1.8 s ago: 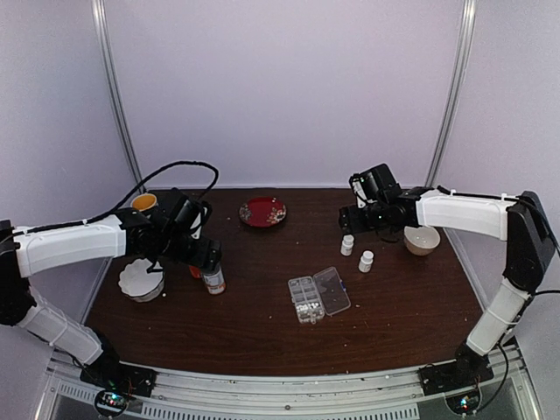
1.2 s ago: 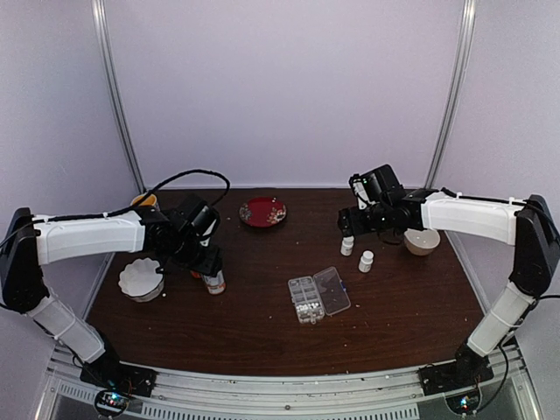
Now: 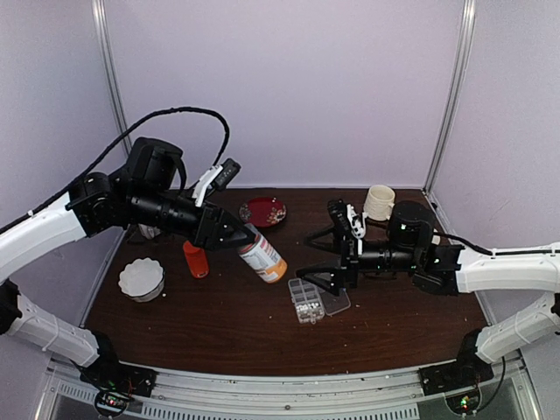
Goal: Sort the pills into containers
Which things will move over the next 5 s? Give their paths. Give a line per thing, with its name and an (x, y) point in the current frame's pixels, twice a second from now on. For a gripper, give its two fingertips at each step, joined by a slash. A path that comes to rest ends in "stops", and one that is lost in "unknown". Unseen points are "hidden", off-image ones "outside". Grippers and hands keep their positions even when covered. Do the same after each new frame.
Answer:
pill bottle with white and orange label: (263, 256) (273, 261) (272, 254) (271, 254) (270, 263) (271, 272) (273, 280) (275, 288) (273, 286) (271, 284) (269, 283)
grey bottle cap: (248, 237) (256, 241) (254, 236) (252, 235) (251, 251) (251, 262) (252, 271) (253, 280) (250, 278) (248, 275) (246, 273)
left gripper: (253, 241)/(248, 230) (261, 243)/(257, 233) (259, 239)/(254, 228) (257, 239)/(252, 228) (254, 235)/(254, 229) (250, 252)/(256, 235) (244, 274)/(257, 242) (239, 296)/(258, 250) (240, 297)/(258, 253) (242, 296)/(258, 255) (245, 296)/(259, 257)
right gripper: (297, 273)/(304, 241) (283, 283)/(289, 246) (278, 283)/(288, 250) (274, 282)/(286, 251) (278, 285)/(281, 258) (282, 293)/(282, 265) (286, 303)/(287, 271) (289, 312)/(291, 278) (287, 310)/(289, 276) (283, 307)/(287, 274) (281, 306)/(286, 273)

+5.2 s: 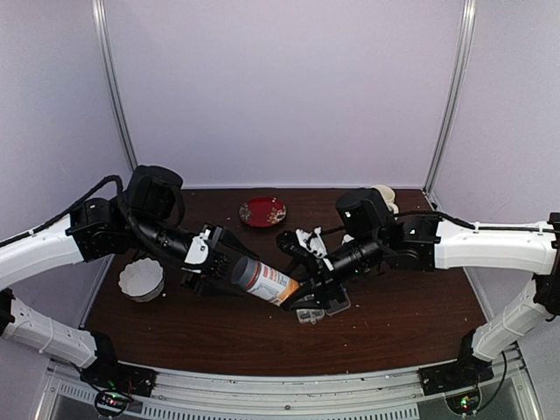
pill bottle with white and orange label: (269, 283) (271, 283) (276, 274) (279, 262) (280, 245) (281, 237) (277, 245) (273, 248) (272, 247) (273, 239) (279, 228)
grey bottle cap: (246, 273) (248, 273) (256, 263) (265, 248) (272, 230) (275, 217) (269, 224) (265, 227) (265, 226) (269, 217) (270, 210)
left gripper: (247, 296)/(260, 257) (247, 292)/(261, 258) (260, 276)/(268, 246) (279, 255)/(275, 230) (264, 237)/(253, 217) (251, 239)/(233, 213) (268, 245)/(255, 216) (272, 241)/(257, 216) (274, 235)/(262, 214) (278, 226)/(266, 207) (268, 218)/(254, 206)
right gripper: (281, 306)/(285, 273) (284, 307)/(288, 274) (284, 297)/(289, 266) (281, 283)/(286, 253) (279, 272)/(291, 243) (277, 269)/(295, 236) (273, 278)/(291, 242) (271, 280)/(288, 245) (269, 279)/(287, 245) (265, 271)/(285, 241) (272, 256)/(290, 230)

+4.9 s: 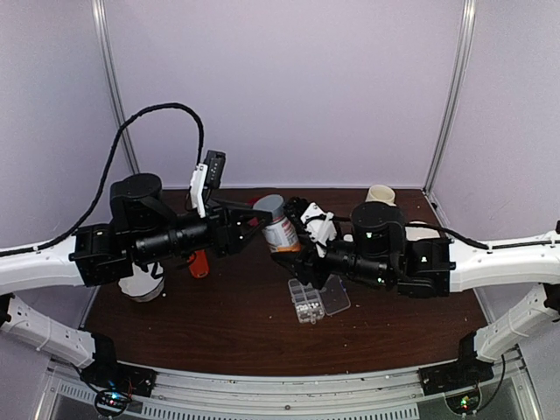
pill bottle with white and orange label: (278, 228) (281, 232) (286, 285) (280, 301) (276, 300) (274, 289) (278, 267) (288, 241) (293, 245) stops
grey bottle cap: (270, 209) (274, 213) (272, 270) (263, 290) (257, 290) (252, 281) (252, 259) (261, 232) (266, 234) stops
left gripper: (272, 216)/(260, 206) (251, 226)/(229, 207) (241, 309)/(247, 255) (252, 317)/(267, 267) (254, 308)/(264, 273) (250, 298)/(258, 263) (254, 276)/(256, 242) (267, 248)/(261, 218) (272, 250)/(266, 220) stops
right gripper: (271, 255)/(289, 229) (276, 261)/(295, 233) (295, 313)/(300, 279) (295, 325)/(296, 291) (296, 321)/(299, 287) (306, 298)/(312, 267) (318, 277)/(325, 249) (324, 269)/(330, 237) (317, 277)/(323, 234) (312, 275)/(319, 235) (307, 275)/(315, 239)

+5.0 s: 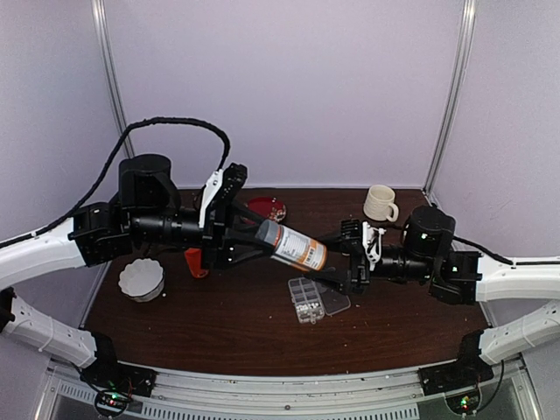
pill bottle with white and orange label: (296, 247) (297, 238) (298, 240) (299, 247) (299, 255) (298, 262) (294, 266) (293, 263) (296, 248) (302, 220) (307, 230)
grey bottle cap: (269, 234) (273, 225) (272, 228) (272, 238) (272, 247) (270, 255) (266, 261) (265, 256) (270, 238) (274, 206) (256, 212)
left gripper: (274, 250)/(269, 220) (281, 232)/(272, 219) (282, 228)/(276, 220) (267, 249)/(268, 221) (252, 271)/(260, 221) (246, 284)/(259, 222) (257, 281)/(269, 222) (262, 276)/(270, 229) (272, 253)/(272, 224) (281, 213)/(279, 198) (255, 222)/(268, 197)
right gripper: (307, 275)/(315, 239) (304, 263)/(317, 231) (305, 264)/(317, 232) (309, 272)/(319, 239) (312, 280)/(321, 246) (313, 286)/(321, 253) (308, 289)/(319, 257) (308, 286)/(317, 253) (306, 272)/(317, 240) (305, 245)/(320, 215) (312, 254)/(327, 225)

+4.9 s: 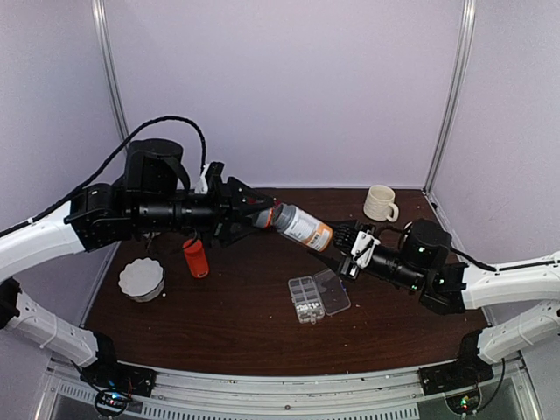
pill bottle with white and orange label: (303, 228) (319, 235) (334, 271) (336, 291) (332, 294) (331, 295) (331, 298) (330, 294) (328, 293) (324, 297) (322, 294)
grey bottle cap: (263, 217) (237, 198) (231, 212) (232, 228) (233, 233) (235, 235) (237, 237) stops
left gripper: (261, 228)/(275, 201) (241, 203)/(248, 187) (236, 220)/(242, 208) (238, 240)/(243, 230) (239, 246)/(245, 236) (241, 248)/(247, 239) (243, 250)/(250, 241) stops
right gripper: (308, 251)/(323, 222) (324, 262)/(340, 233) (338, 295)/(353, 272) (340, 310)/(354, 291) (337, 311)/(351, 292) (335, 311)/(349, 293) (334, 313)/(348, 294) (335, 310)/(348, 290) (332, 309)/(345, 289) (328, 311)/(341, 291) (326, 309)/(340, 290)

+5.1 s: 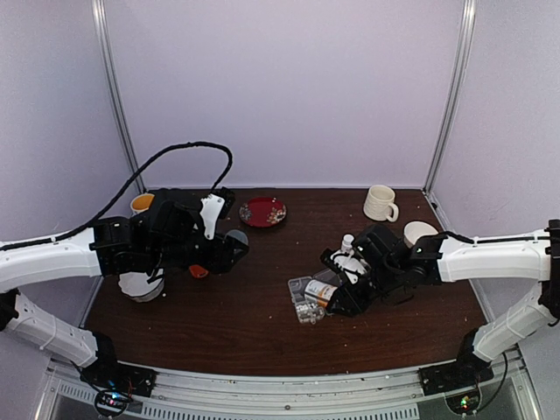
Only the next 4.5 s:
pill bottle with white and orange label: (322, 294) (320, 297) (319, 297) (319, 295) (323, 293) (331, 288) (346, 254) (358, 211) (335, 214) (318, 215)
grey bottle cap: (235, 241) (235, 241) (234, 242) (234, 242) (234, 242) (237, 240) (241, 227) (248, 206) (268, 193) (279, 186)
left gripper: (242, 254)/(248, 245) (241, 254)/(247, 246) (240, 255)/(246, 247) (240, 255)/(246, 247) (240, 255)/(246, 246) (243, 252)/(248, 243) (249, 238)/(250, 228) (257, 215)/(253, 205) (275, 202)/(270, 193) (285, 195)/(280, 186)
right gripper: (326, 309)/(339, 290) (325, 311)/(338, 291) (324, 312)/(337, 291) (325, 311)/(337, 291) (328, 310)/(341, 290) (335, 307)/(350, 287) (347, 280)/(366, 259) (353, 243)/(380, 220) (333, 246)/(359, 216) (318, 247)/(343, 214)

